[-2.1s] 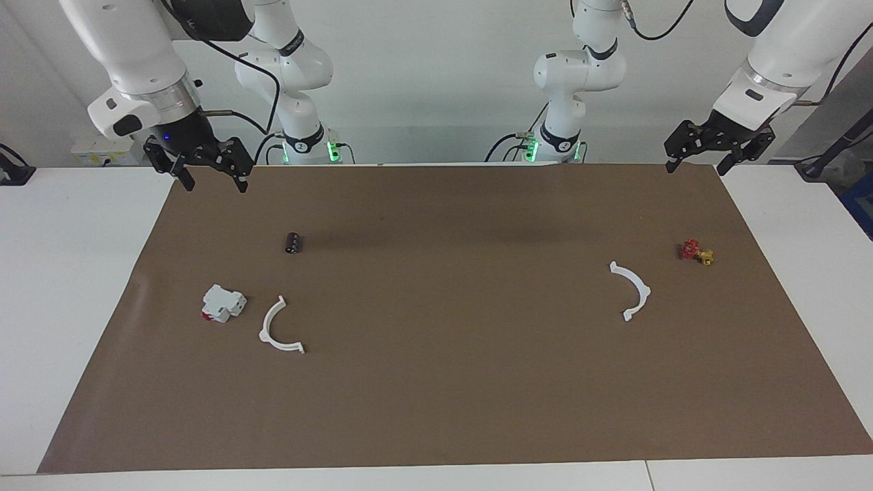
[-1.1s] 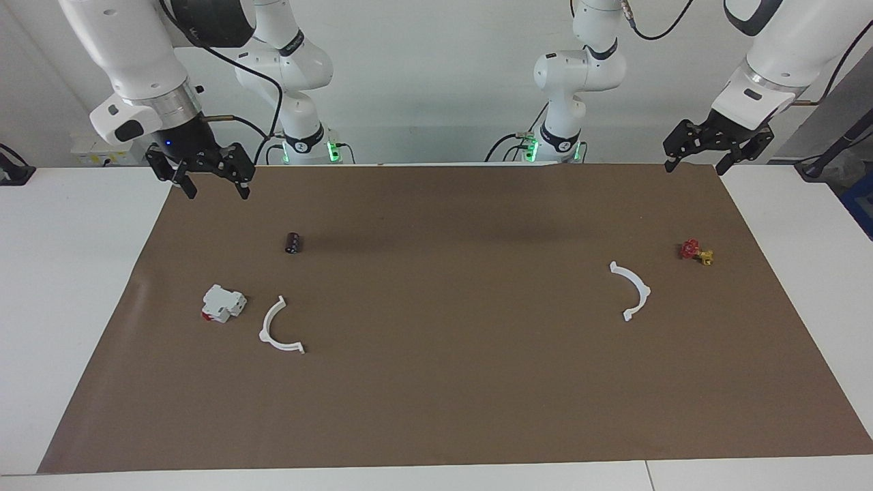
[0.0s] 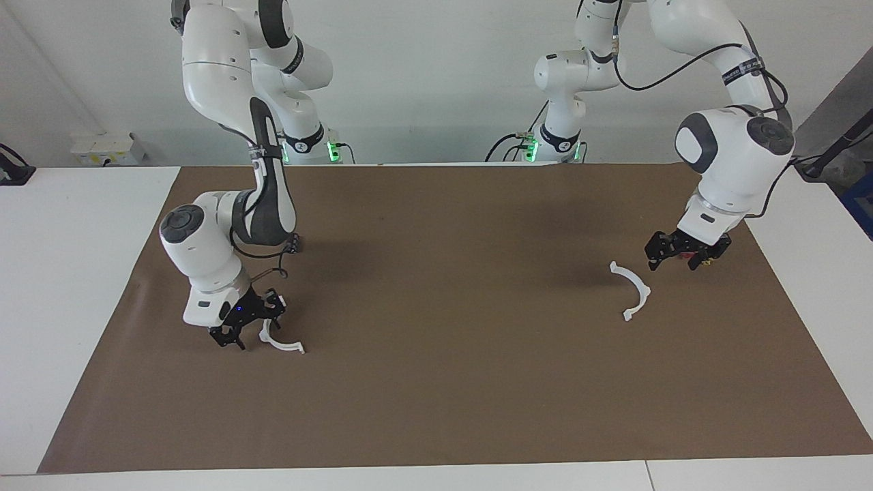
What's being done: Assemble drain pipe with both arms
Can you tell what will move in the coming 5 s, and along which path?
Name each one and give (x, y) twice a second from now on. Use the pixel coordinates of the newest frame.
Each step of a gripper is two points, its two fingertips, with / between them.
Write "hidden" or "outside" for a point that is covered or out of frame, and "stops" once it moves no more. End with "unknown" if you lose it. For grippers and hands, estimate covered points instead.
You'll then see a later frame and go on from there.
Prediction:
white half-ring pipe clamp: (278, 326) (279, 326) (302, 314) (365, 286) (419, 274) (439, 274) stops
white half-ring pipe clamp: (633, 289) (633, 289) (633, 289) (633, 289) (636, 285) (638, 282) (629, 282) (612, 284) (544, 286) (494, 281) (478, 274)
robot's left gripper: (655, 268)/(692, 267) (645, 292)/(677, 290) (640, 295)/(669, 293) (639, 294)/(662, 293) (646, 285)/(653, 285) (649, 281)/(657, 281) (646, 282)/(654, 282) (604, 285)/(612, 284) (548, 285)/(556, 284) (501, 280)/(509, 279) (484, 272)/(492, 271)
robot's right gripper: (243, 346)/(276, 328) (261, 342)/(271, 336) (283, 327)/(292, 324) (350, 288)/(359, 288) (403, 278)/(411, 277) (426, 278)/(434, 277) (427, 279)/(435, 278) (426, 281)/(434, 280) (412, 282)/(444, 278) (347, 274)/(388, 277) (268, 243)/(313, 250)

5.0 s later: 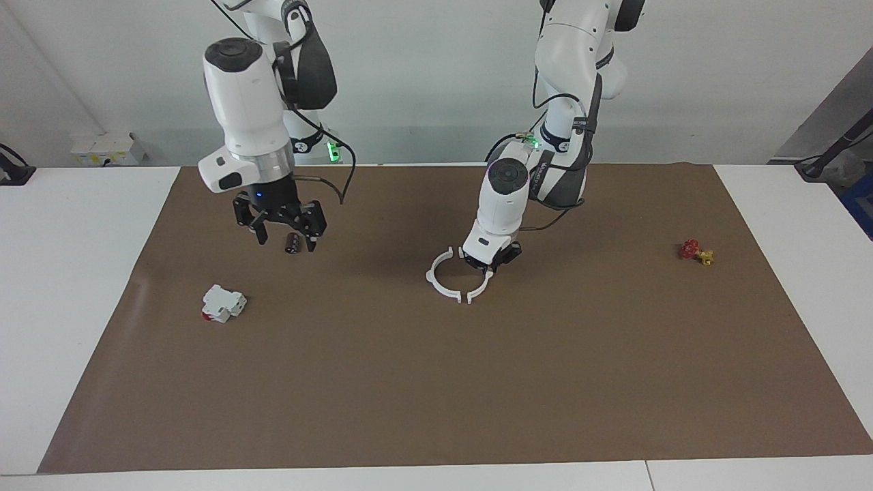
robot's right gripper: (265, 241)/(310, 248) (200, 208)/(245, 215) (176, 173)/(224, 179) (181, 177)/(229, 184) stops

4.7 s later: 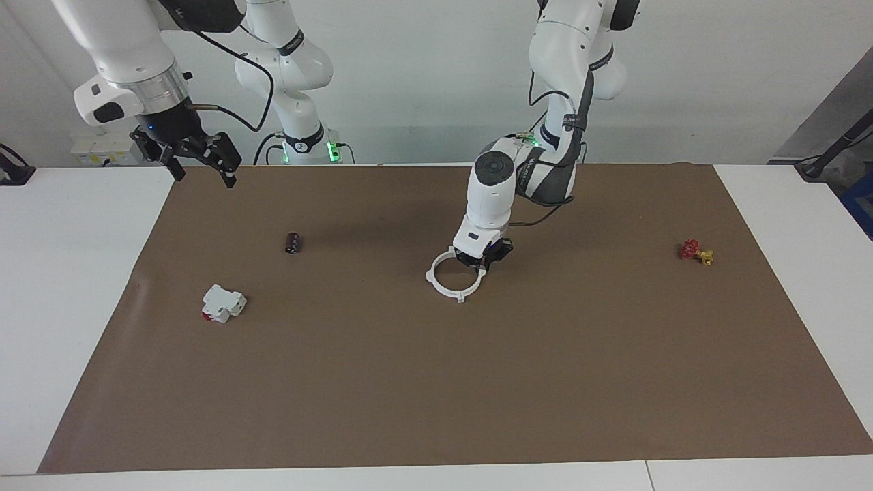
robot's left gripper: (477, 271)/(485, 269) (466, 271)/(498, 266) (484, 282)/(519, 278) (494, 291)/(529, 287) (484, 289)/(519, 287) (482, 288)/(517, 286) (497, 293)/(533, 291) (564, 265)/(604, 265) (636, 229)/(679, 231) (694, 180)/(744, 181) (691, 169)/(741, 171)

